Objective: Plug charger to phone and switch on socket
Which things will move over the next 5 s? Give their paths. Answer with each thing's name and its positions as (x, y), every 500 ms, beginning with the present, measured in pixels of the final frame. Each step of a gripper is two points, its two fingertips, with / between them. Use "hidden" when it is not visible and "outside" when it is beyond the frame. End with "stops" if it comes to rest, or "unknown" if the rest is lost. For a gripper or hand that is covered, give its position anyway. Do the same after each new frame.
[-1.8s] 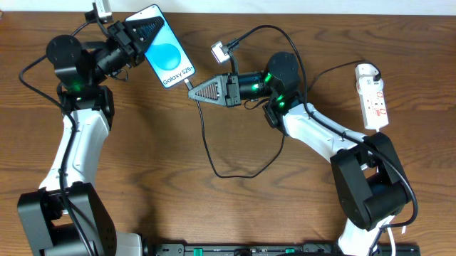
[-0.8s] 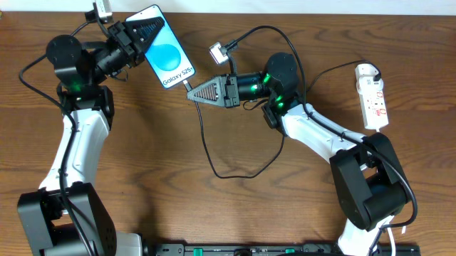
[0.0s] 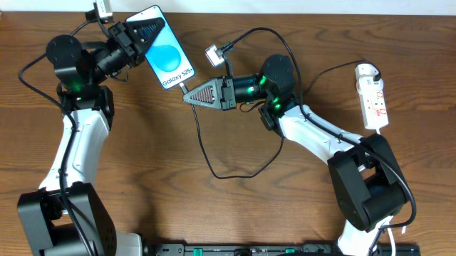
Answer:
blue-screen smartphone: (161, 47) (163, 48) (165, 49) (172, 57) (158, 55) (157, 55) (168, 76) (185, 98) (197, 115) (198, 122) (197, 126)
black charging cable: (271, 161) (270, 160) (270, 160) (270, 161) (269, 157) (269, 157) (274, 149) (282, 148) (291, 151) (294, 153) (295, 153)
robot's left gripper: (164, 22)/(164, 22) (167, 23)/(167, 23) (169, 25)/(169, 25) (179, 32)/(179, 31) (163, 30)/(163, 29) (162, 31)/(162, 30) (170, 46)/(170, 46) (190, 86)/(191, 85) (202, 100)/(203, 99) (201, 110)/(202, 109) (198, 113)/(199, 112)
robot's right gripper: (185, 98)/(185, 98) (185, 98)/(185, 98) (185, 99)/(185, 99) (186, 93)/(185, 91) (201, 90)/(199, 85) (205, 98)/(219, 104) (238, 97)/(263, 106) (254, 88)/(283, 95) stops

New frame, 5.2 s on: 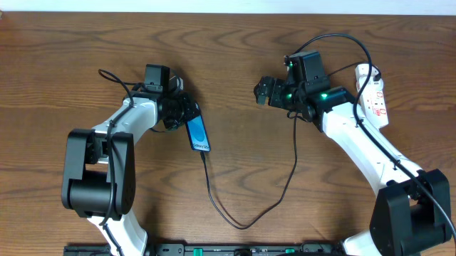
robot's left gripper: (197, 114)/(198, 113) (195, 114)/(196, 114) (194, 119)/(195, 118) (193, 120)/(196, 118) (191, 121)/(199, 116) (186, 123)/(202, 114) (181, 124)/(201, 114) (175, 126)/(201, 113) (162, 131)/(192, 121) (149, 119)/(186, 121) (146, 113)/(185, 117)

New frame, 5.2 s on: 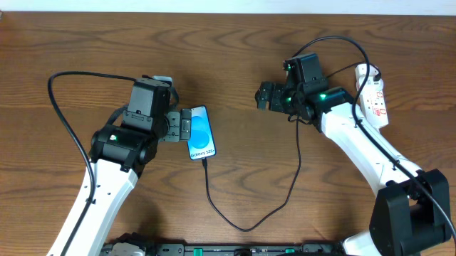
robot's right gripper: (256, 95)/(286, 102) (298, 68)/(331, 76) (389, 56)/(417, 72) (376, 67)/(402, 76) (366, 77)/(390, 86) (364, 77)/(388, 86) (359, 76)/(383, 84) (361, 78)/(386, 86) (354, 86)/(379, 94) stops

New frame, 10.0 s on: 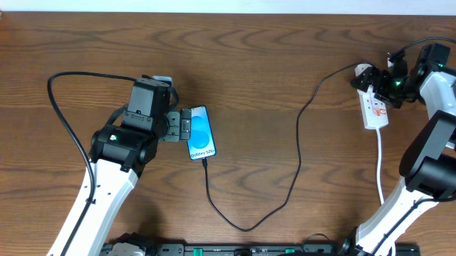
robot's right gripper: (350, 82)/(372, 94) (361, 73)/(385, 84) (356, 81)/(380, 91) (352, 81)/(377, 91) stops

